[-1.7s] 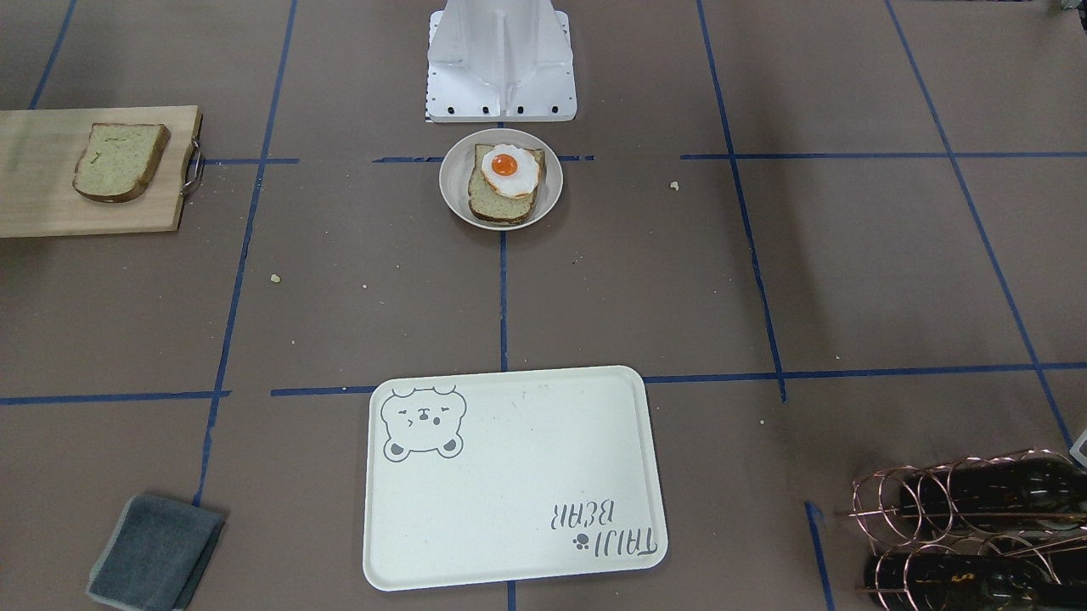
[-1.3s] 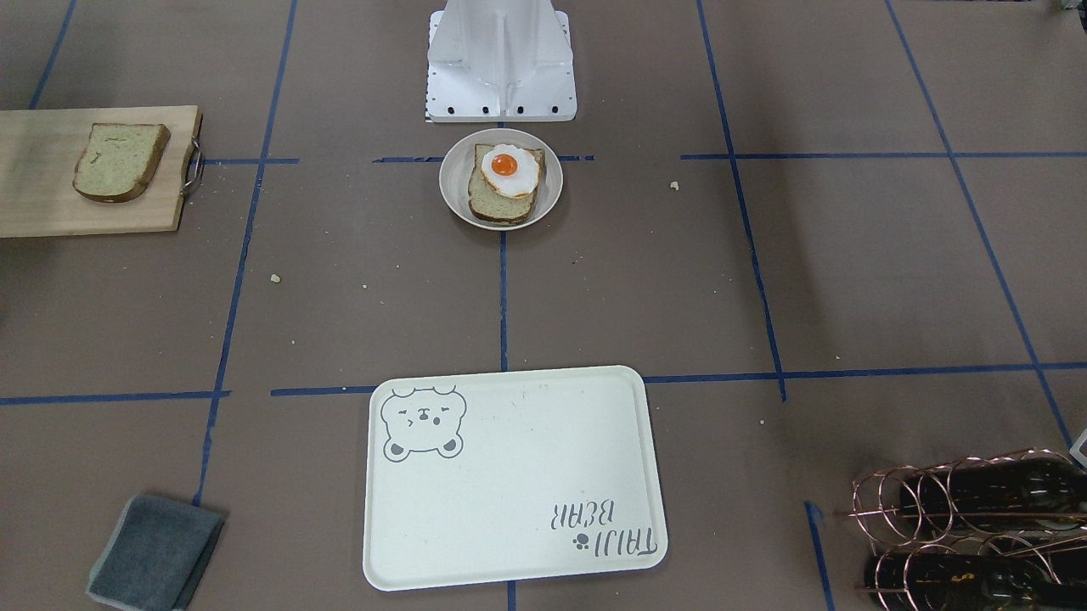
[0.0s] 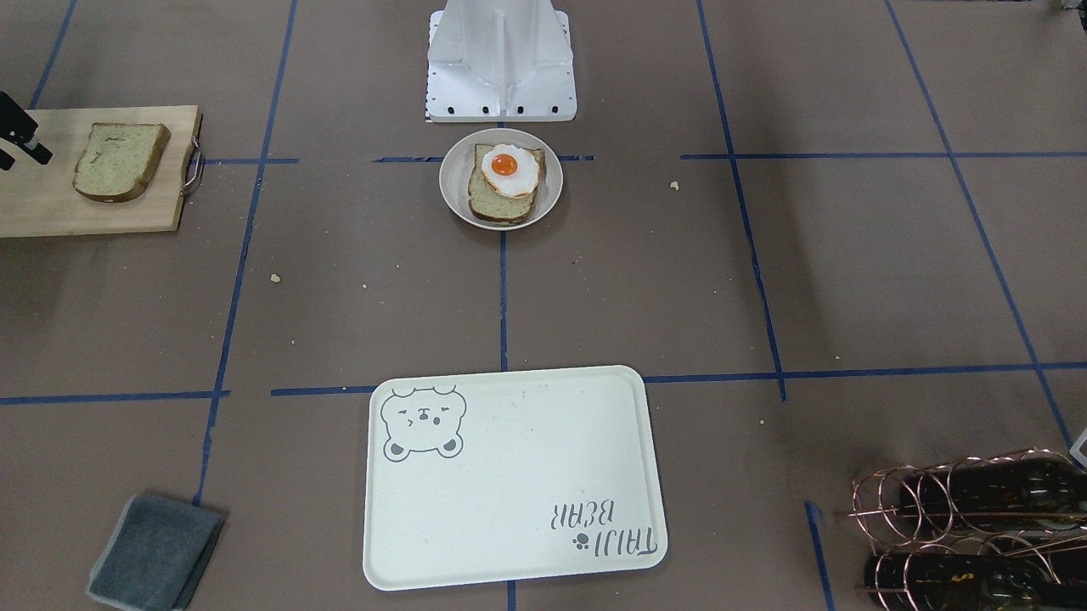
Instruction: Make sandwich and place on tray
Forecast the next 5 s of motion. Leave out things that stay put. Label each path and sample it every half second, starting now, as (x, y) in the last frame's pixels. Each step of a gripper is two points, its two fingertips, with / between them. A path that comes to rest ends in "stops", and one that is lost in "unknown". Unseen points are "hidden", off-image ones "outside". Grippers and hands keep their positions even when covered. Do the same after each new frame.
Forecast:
plain bread slice: (121, 160) (121, 160) (121, 160) (124, 160) (140, 155) (178, 139) (299, 132) (439, 127) (485, 144) (506, 167) (507, 169)
robot's right gripper: (48, 163)/(14, 169) (72, 168)/(45, 173) (95, 174)/(68, 178) (101, 172)/(81, 176) (96, 171)/(94, 171) (134, 146)/(132, 147) (243, 142)/(241, 143) (403, 133)/(401, 134) (474, 150)/(472, 151) (476, 169)/(474, 170) (477, 174)/(474, 175)

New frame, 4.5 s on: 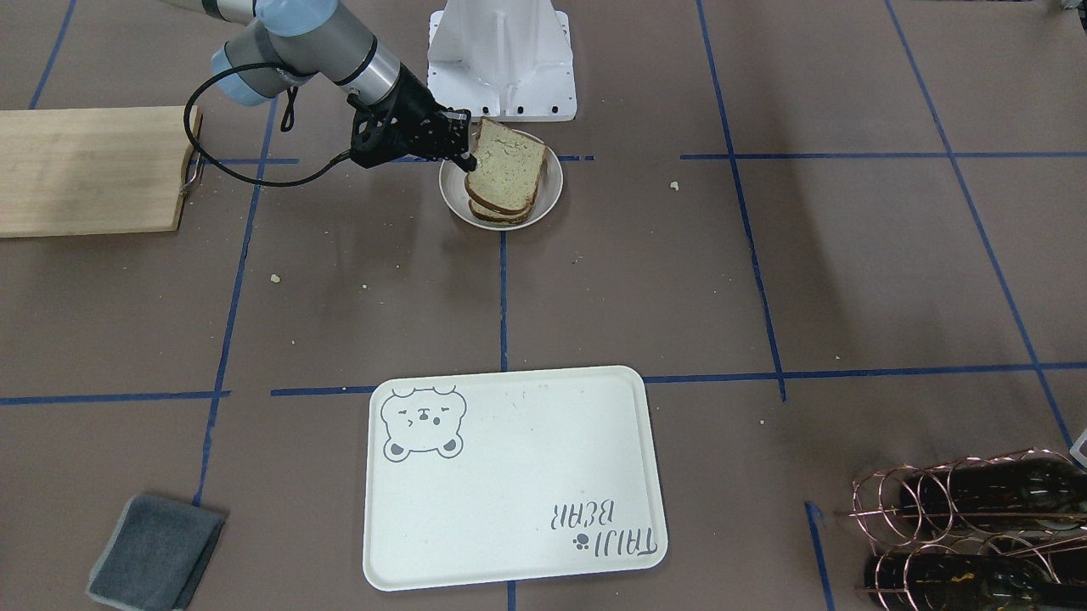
robot's left gripper: outside outside outside outside outside/(1016, 191) (844, 232)/(793, 190) (658, 221)/(610, 201) (586, 202)/(565, 197) (570, 198)/(549, 192) (563, 192)/(544, 188) (559, 190)/(548, 187)
robot's right gripper: (475, 169)/(473, 170) (478, 172)/(474, 173) (457, 202)/(419, 209) (326, 256)/(264, 264) (110, 264)/(36, 277) outside outside stops

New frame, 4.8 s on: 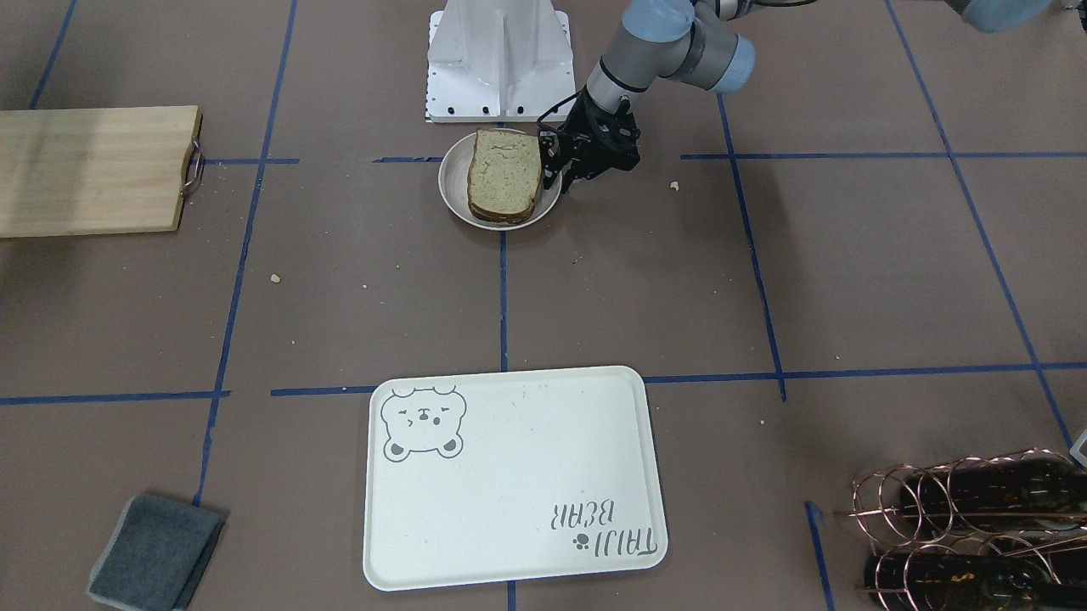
plain bread slice: (504, 171) (501, 171) (497, 171) (503, 240) (514, 338) (525, 437) (530, 462) (534, 470) stops
round white plate: (499, 178) (496, 178) (492, 178) (500, 245) (512, 341) (524, 437) (527, 460) stops
sandwich base bread slice: (503, 182) (500, 181) (497, 180) (504, 247) (515, 343) (526, 439) (528, 462) stops
robot's left gripper: (561, 190)/(545, 186) (559, 190)/(548, 187) (553, 188)/(550, 187) (549, 195)/(546, 194) (580, 310)/(577, 309) (597, 435)/(594, 434) (603, 455)/(586, 452) (704, 434)/(640, 419) (861, 312)/(791, 291) (1072, 237)/(1001, 219) outside

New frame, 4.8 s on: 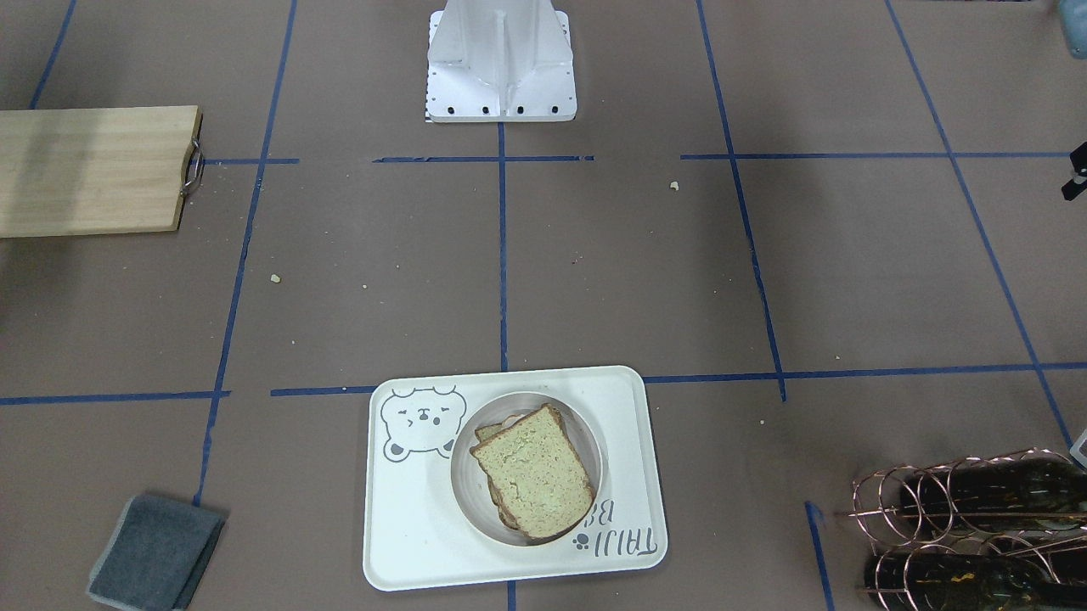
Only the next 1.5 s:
robot's left gripper: outside/(1065, 197) outside outside outside

